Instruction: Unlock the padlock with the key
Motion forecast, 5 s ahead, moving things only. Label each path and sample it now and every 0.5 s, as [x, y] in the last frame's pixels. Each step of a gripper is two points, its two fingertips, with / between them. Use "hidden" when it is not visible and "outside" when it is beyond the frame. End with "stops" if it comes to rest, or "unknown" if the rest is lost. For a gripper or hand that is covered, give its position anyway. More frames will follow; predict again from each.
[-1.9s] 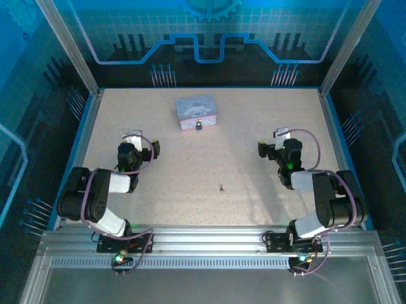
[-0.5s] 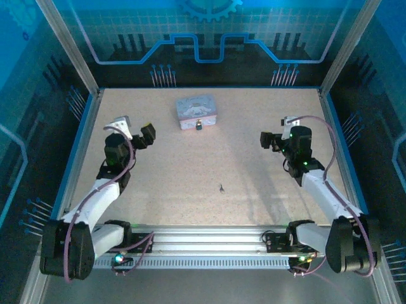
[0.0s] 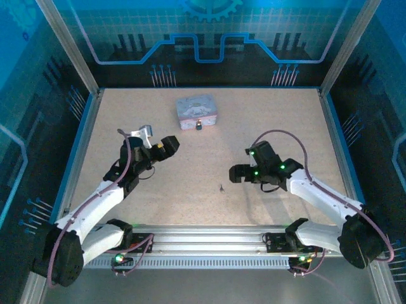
small metal key: [221, 188] hidden hidden hidden hidden hidden [221, 183] [215, 160] [212, 150] stops
robot's left gripper: [162, 146]/[177, 139] [169, 151]/[182, 143] [169, 151]/[182, 143] [169, 151]/[182, 143] [169, 151]/[182, 143] [169, 151]/[182, 143] [169, 151]/[183, 143] [186, 144]/[196, 138] [207, 140]/[213, 138] [211, 143]/[216, 141] [214, 142]/[214, 142]
robot's right gripper: [233, 175]/[253, 174] [221, 192]/[237, 192] [218, 189]/[228, 189] [220, 190]/[227, 190] [222, 191]/[226, 191] [223, 190]/[224, 190] [225, 188]/[225, 188] [217, 165]/[217, 165] [212, 153]/[212, 153] stops

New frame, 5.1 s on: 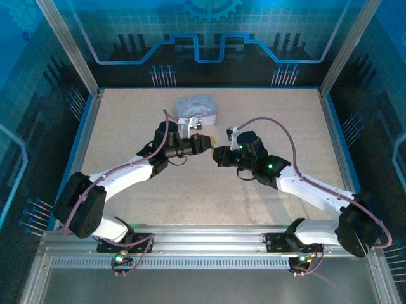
small metal key: [213, 148] [215, 141] [217, 133] [217, 132] [217, 132] [217, 132] [217, 132] [220, 133] [230, 142] [236, 149] [239, 151]
robot's left gripper: [214, 141]/[214, 141] [215, 135]/[216, 135] [219, 124]/[219, 124] [220, 124]/[220, 125] [220, 124]/[220, 124] [220, 124]/[220, 124] [220, 124]/[220, 124] [207, 114]/[214, 115] [189, 103]/[209, 104] [198, 107]/[217, 111] [205, 108]/[223, 113]
robot's right gripper: [213, 152]/[213, 152] [227, 146]/[231, 146] [227, 134]/[231, 132] [219, 134]/[221, 132] [218, 132]/[219, 131] [217, 133]/[218, 132] [218, 133]/[218, 133] [222, 137]/[222, 137] [232, 146]/[232, 146] [238, 152]/[238, 152] [241, 154]/[241, 154]

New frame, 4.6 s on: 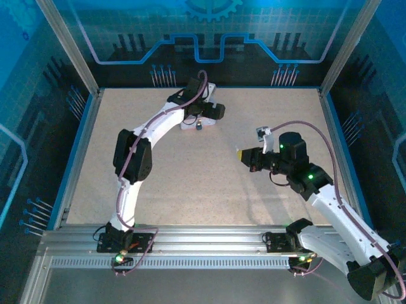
small metal key: [237, 150] [240, 151] [242, 152] [247, 152] [255, 152] [256, 153] [256, 153] [252, 153] [238, 151] [224, 148] [219, 147]
blue and pink tin box: [197, 112] [197, 112] [198, 113] [201, 117] [208, 129] [212, 139] stops
small dark padlock: [199, 125] [199, 126] [199, 126] [200, 131] [203, 144] hidden hidden [204, 155] stops
robot's left gripper: [201, 107]/[220, 112] [206, 109]/[224, 114] [207, 113]/[224, 119] [210, 118]/[227, 127] [214, 135]/[230, 146] [216, 149]/[232, 162] [220, 151]/[236, 163] [209, 139]/[227, 151] [178, 145]/[197, 152] [174, 151]/[193, 157] [175, 151]/[194, 156]
robot's right gripper: [239, 153]/[239, 153] [241, 154]/[241, 154] [243, 156]/[243, 156] [249, 155]/[249, 155] [257, 154]/[257, 154] [258, 156]/[258, 156] [258, 157]/[258, 157] [255, 156]/[255, 156] [240, 154]/[240, 154] [224, 150]/[224, 150] [218, 150]/[218, 150]

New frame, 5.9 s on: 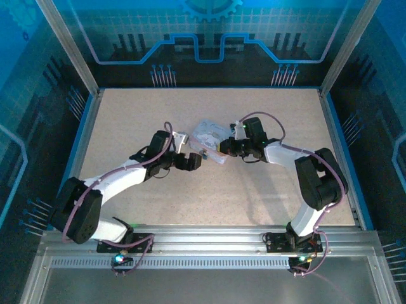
small metal key: [217, 146] [218, 145] [218, 145] [218, 144] [218, 144] [218, 144] [219, 144] [220, 144] [226, 152] [226, 163] [221, 167]
robot's left gripper: [182, 155]/[200, 159] [189, 159]/[203, 162] [196, 154]/[207, 157] [200, 154]/[209, 157] [202, 156]/[209, 158] [203, 156]/[209, 158] [205, 156]/[211, 158] [206, 157]/[210, 158] [208, 156]/[212, 157] [208, 156]/[212, 156] [208, 160]/[211, 159]
robot's right gripper: [219, 149]/[219, 149] [220, 148]/[220, 148] [220, 148]/[220, 148] [220, 148]/[220, 148] [220, 148]/[220, 148] [220, 148]/[220, 148] [220, 147]/[220, 147] [221, 147]/[221, 147] [229, 148]/[229, 148] [227, 168]/[227, 168] [223, 168]/[223, 168]

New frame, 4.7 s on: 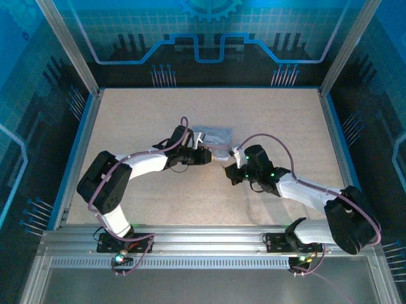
small metal key: [223, 167] [219, 167] [218, 167] [217, 165] [216, 163] [215, 163] [214, 161] [213, 160] [214, 158] stops
robot's right gripper: [225, 169]/[225, 169] [222, 170]/[222, 170] [220, 169]/[220, 169] [219, 168]/[219, 168] [218, 166]/[218, 166] [217, 165]/[217, 165] [216, 164]/[216, 164] [215, 163]/[215, 163] [216, 161]/[216, 161] stops

